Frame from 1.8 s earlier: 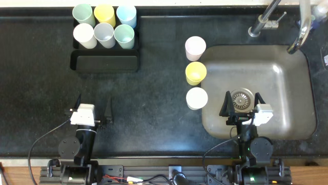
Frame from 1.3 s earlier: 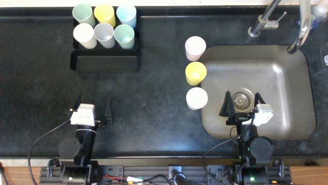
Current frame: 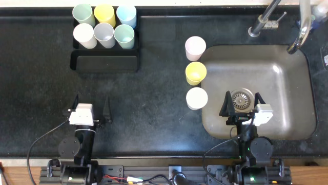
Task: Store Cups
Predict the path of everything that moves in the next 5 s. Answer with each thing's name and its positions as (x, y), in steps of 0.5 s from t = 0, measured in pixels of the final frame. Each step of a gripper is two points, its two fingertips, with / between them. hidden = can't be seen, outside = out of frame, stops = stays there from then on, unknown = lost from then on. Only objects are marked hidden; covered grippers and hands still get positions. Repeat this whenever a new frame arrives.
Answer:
pink cup: (195, 48) (195, 48) (195, 48) (194, 48) (191, 48) (187, 44) (145, 25) (93, 49) (79, 54) (80, 54) (81, 56)
robot's left gripper: (78, 94)/(106, 96) (93, 13)/(119, 10) (169, 39)/(191, 32) (171, 43)/(194, 36) (170, 51)/(193, 45) (180, 46)/(181, 46) (125, 29)/(126, 29) (74, 64)/(75, 63) (68, 64)/(68, 63) (71, 62)/(72, 62) (73, 65)/(73, 65)

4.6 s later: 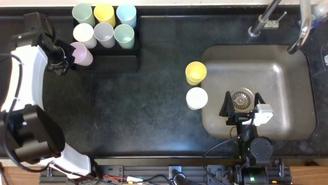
yellow cup: (196, 73) (196, 73) (196, 73) (196, 73) (196, 73) (196, 73) (189, 72) (158, 64) (127, 57) (100, 51) (102, 54)
robot's left gripper: (72, 62)/(72, 62) (72, 66)/(73, 64) (69, 78)/(81, 56) (146, 56)/(171, 46) (161, 74)/(184, 63) (168, 77)/(190, 66) (173, 81)/(189, 72) (175, 64)/(175, 64) (97, 55)/(97, 55) (94, 60)/(94, 60) (97, 62)/(97, 62)

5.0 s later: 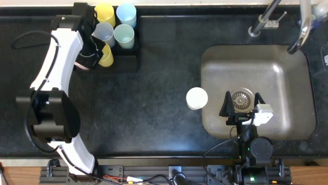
robot's left gripper: (97, 62)/(97, 62) (93, 70)/(102, 54) (83, 77)/(97, 53) (88, 78)/(113, 70) (90, 88)/(119, 95) (80, 97)/(108, 98) stops
robot's right gripper: (229, 93)/(257, 94) (229, 93)/(257, 94) (229, 93)/(257, 94) (229, 92)/(257, 94) (229, 93)/(257, 94) (229, 93)/(257, 94) (229, 93)/(257, 94) (229, 93)/(257, 94) (229, 93)/(257, 94) (233, 96)/(263, 99) (213, 99)/(240, 88)

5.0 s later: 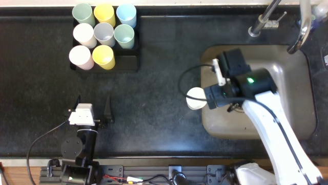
white cup: (197, 99) (197, 99) (199, 98) (181, 69) (134, 53) (128, 57) (129, 59) (129, 61) (126, 59) stops
robot's right gripper: (213, 99)/(240, 88) (202, 102)/(223, 88) (209, 95)/(211, 94) (194, 66)/(194, 66) (145, 47)/(145, 47) (138, 50)/(138, 50) (139, 51)/(139, 51) (139, 55)/(139, 55) (135, 60)/(150, 40) (159, 34)/(185, 17) (217, 76)/(247, 73)

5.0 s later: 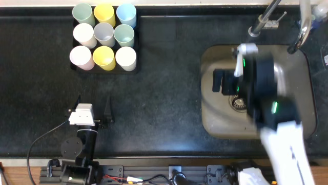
robot's right gripper: (217, 76)/(247, 73) (230, 75)/(261, 77) (235, 89)/(264, 93) (239, 95)/(269, 100) (242, 95)/(272, 101) (245, 91)/(275, 98) stops

